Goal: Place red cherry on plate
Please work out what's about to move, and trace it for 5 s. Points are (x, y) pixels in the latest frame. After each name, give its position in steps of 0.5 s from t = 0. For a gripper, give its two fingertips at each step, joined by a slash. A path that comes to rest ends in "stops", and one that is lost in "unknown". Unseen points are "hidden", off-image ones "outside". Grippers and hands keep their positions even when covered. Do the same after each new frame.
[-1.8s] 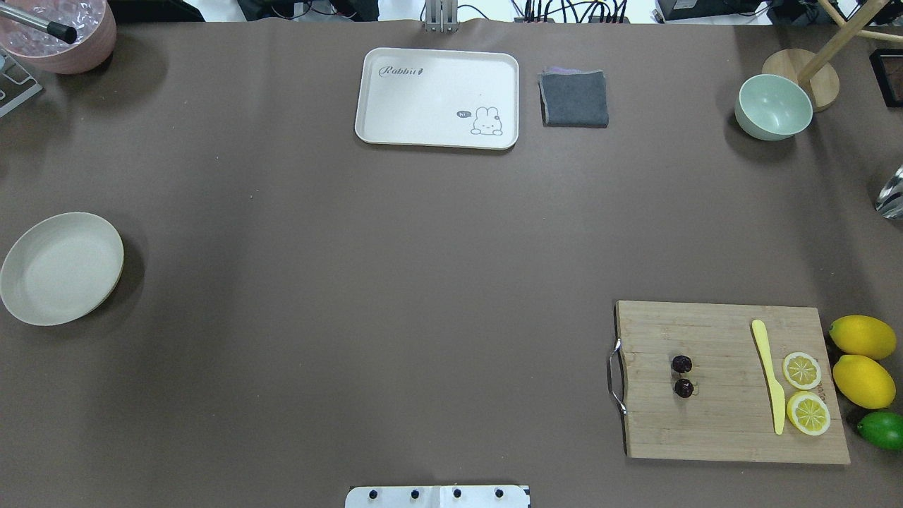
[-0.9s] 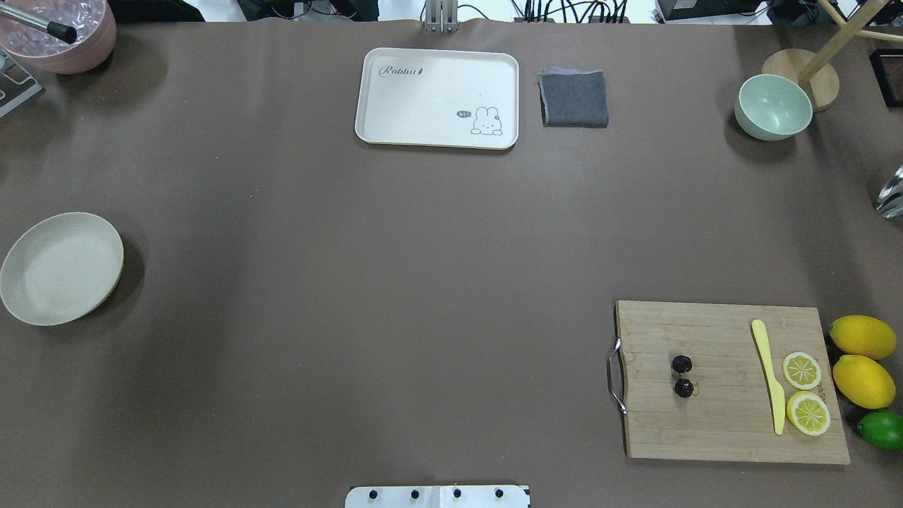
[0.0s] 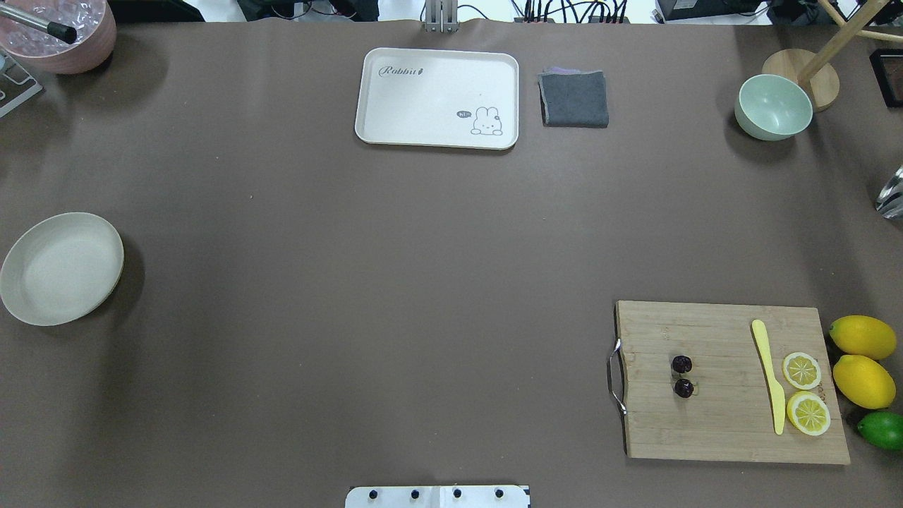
round cream plate: (61, 268) (61, 268) (61, 268) (61, 268) (61, 268) (61, 268) (61, 268) (68, 270) (83, 273) (92, 264) (116, 215)
robot's left gripper: outside outside outside/(1, 237) outside/(9, 244) outside/(24, 253) (1, 252)/(28, 260) (16, 258)/(32, 263) (47, 267)/(53, 269) (58, 272)/(61, 273) (61, 269)/(63, 270) (73, 220)/(75, 219)

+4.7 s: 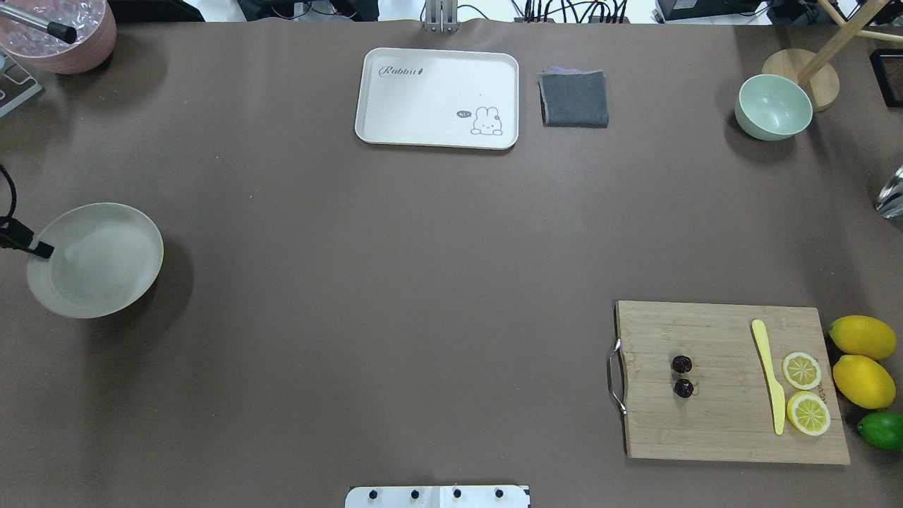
round cream plate: (95, 260) (129, 188) (224, 141) (327, 196) (388, 269) (409, 329) (423, 318) (415, 285) (418, 286) (426, 285) (426, 285)
robot's left gripper: (63, 256)/(65, 256) (88, 192)/(90, 192) (158, 132)/(160, 131) (277, 196)/(280, 195) (334, 268)/(337, 268) (357, 332)/(360, 332) (371, 303)/(374, 303) (367, 285)/(370, 285) (377, 288)/(380, 288) (356, 264)/(397, 260) (285, 218)/(328, 209)

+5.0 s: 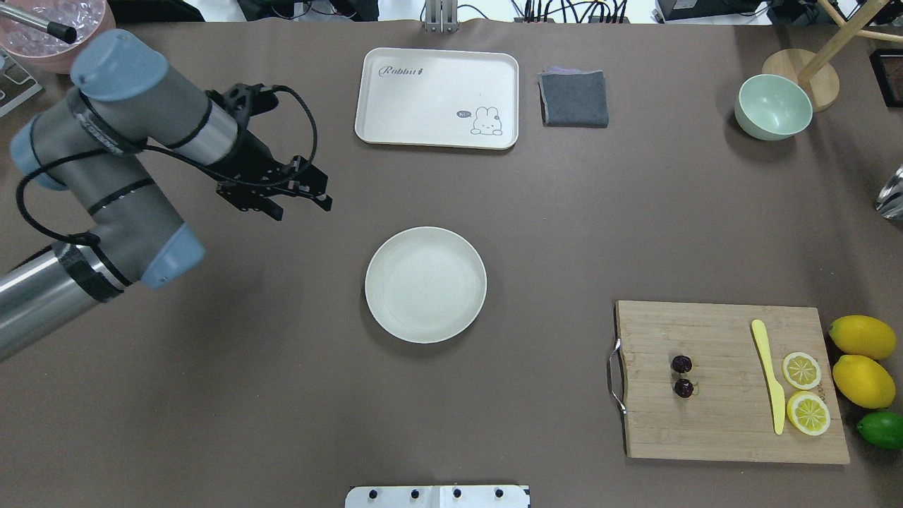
robot's left gripper: (290, 221)/(333, 212) (153, 201)/(190, 193) (24, 213)/(54, 208) outside outside outside outside outside outside outside outside
robot's right gripper: outside outside outside outside outside outside outside outside outside (709, 320)/(774, 312) (648, 351)/(710, 342)

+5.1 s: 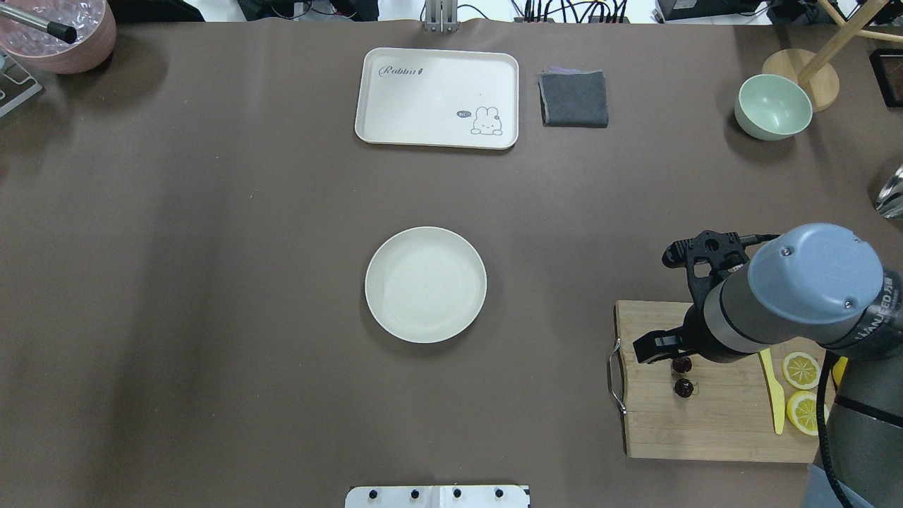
pair of dark red cherries: (683, 375) (683, 375) (683, 375) (683, 375) (684, 376) (678, 379) (681, 367) (670, 329) hidden hidden hidden
robot's right gripper: (649, 356)/(710, 345) (662, 361)/(717, 349) (662, 366)/(711, 356) (666, 370)/(694, 365) (671, 370)/(687, 367) (668, 370)/(680, 368) (668, 355)/(682, 353) (656, 315)/(671, 314) (588, 281)/(603, 279) (479, 250)/(493, 248) (401, 263)/(414, 261)

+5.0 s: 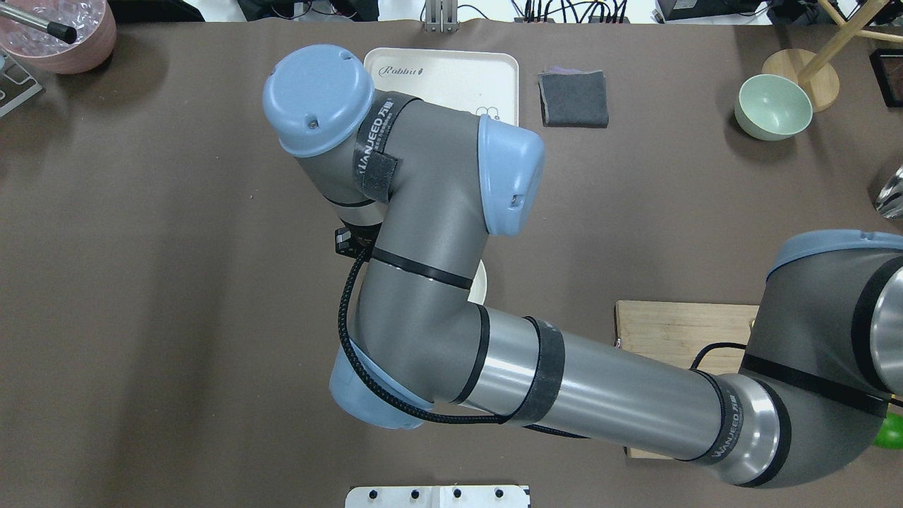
robot's right gripper: (402, 263)/(415, 261) (399, 268)/(411, 266) (418, 278)/(429, 276) (419, 279)/(431, 276) (389, 278)/(440, 268) (439, 272)/(500, 261) (619, 210)/(682, 200) (800, 163)/(871, 154) (898, 159)/outside outside outside

